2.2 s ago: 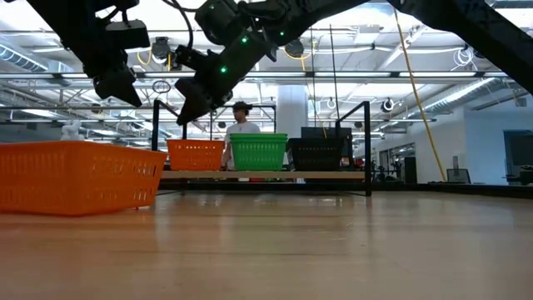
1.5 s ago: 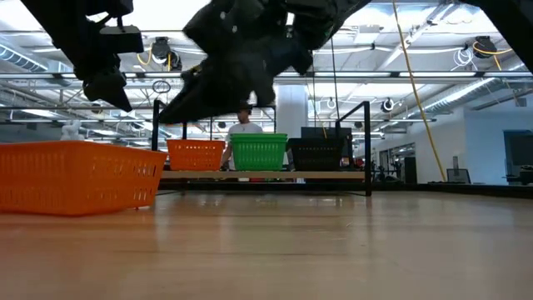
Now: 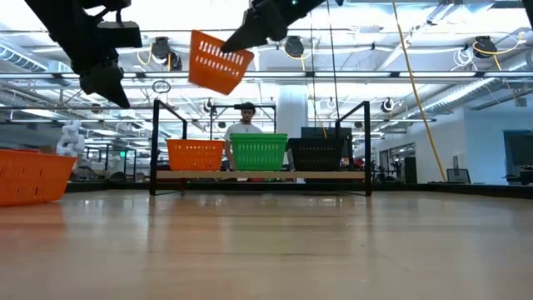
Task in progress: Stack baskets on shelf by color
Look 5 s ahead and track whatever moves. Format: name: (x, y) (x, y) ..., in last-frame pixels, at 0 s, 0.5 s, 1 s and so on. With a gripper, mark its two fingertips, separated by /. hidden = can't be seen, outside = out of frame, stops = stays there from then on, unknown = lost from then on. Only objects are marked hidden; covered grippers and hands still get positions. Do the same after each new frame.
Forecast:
orange plastic basket: (219, 62) (207, 98) (200, 122) (200, 141) (200, 152) stops
orange plastic basket: (18, 177) (18, 177) (18, 177) (18, 177) (18, 177) (16, 176) (13, 176) (10, 175) (17, 176) (58, 177) (116, 169)
robot's left gripper: (120, 103)/(122, 109) (122, 102)/(125, 108) (123, 102)/(126, 107) (123, 102)/(126, 107) (122, 102)/(125, 108) (88, 125)/(92, 125) (29, 135)/(40, 130) (4, 166)/(13, 167) (5, 139)/(9, 141) (109, 136)/(113, 121) (98, 109)/(103, 105)
robot's right gripper: (221, 49)/(221, 49) (197, 107)/(197, 107) (199, 119)/(199, 119) (199, 120)/(203, 119) (183, 135)/(187, 131) (180, 109)/(182, 106) (260, 38)/(264, 39) (275, 25)/(278, 27) stops

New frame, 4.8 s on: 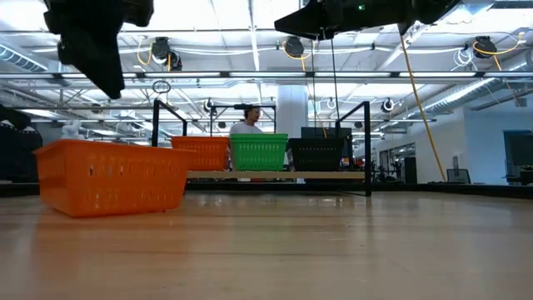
orange plastic basket: (112, 178) (122, 156) (131, 134) (142, 118) (158, 127) (163, 135) (165, 130) (182, 125) (199, 120) (205, 122) (202, 138)
robot's left gripper: (113, 93)/(116, 83) (82, 145)/(85, 144) (75, 172)/(75, 171) (110, 105)/(110, 105) (125, 113)/(126, 113) (130, 112)/(130, 112) (128, 111)/(130, 108) (120, 47)/(126, 42) (117, 67)/(125, 64) (125, 67)/(133, 63) (127, 66)/(135, 62)
robot's right gripper: (273, 24)/(274, 27) (273, 24)/(274, 27) (273, 23)/(274, 27) (237, 56)/(233, 59) (213, 69)/(201, 69) (204, 130)/(194, 122) (198, 110)/(197, 110) (218, 46)/(218, 46) (217, 93)/(217, 93) (211, 115)/(211, 115) (209, 113)/(212, 112)

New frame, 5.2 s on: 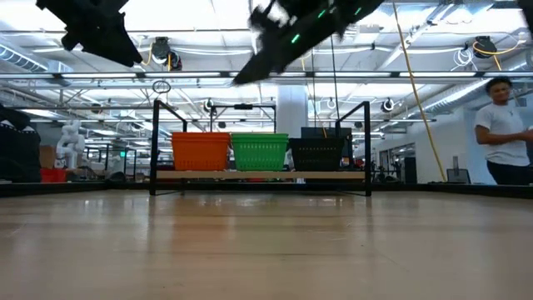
robot's left gripper: (128, 66)/(136, 62) (151, 77)/(158, 74) (143, 97)/(149, 92) (140, 106)/(143, 101) (134, 87)/(137, 80) (118, 63)/(116, 54) (117, 72)/(114, 66) (123, 74)/(122, 72) stops
robot's right gripper: (230, 86)/(233, 87) (337, 40)/(334, 46) (408, 11)/(401, 16) (411, 46)/(405, 51) (421, 27)/(414, 34) (426, 48)/(419, 54) (440, 31)/(431, 36) (436, 42)/(428, 47) stops

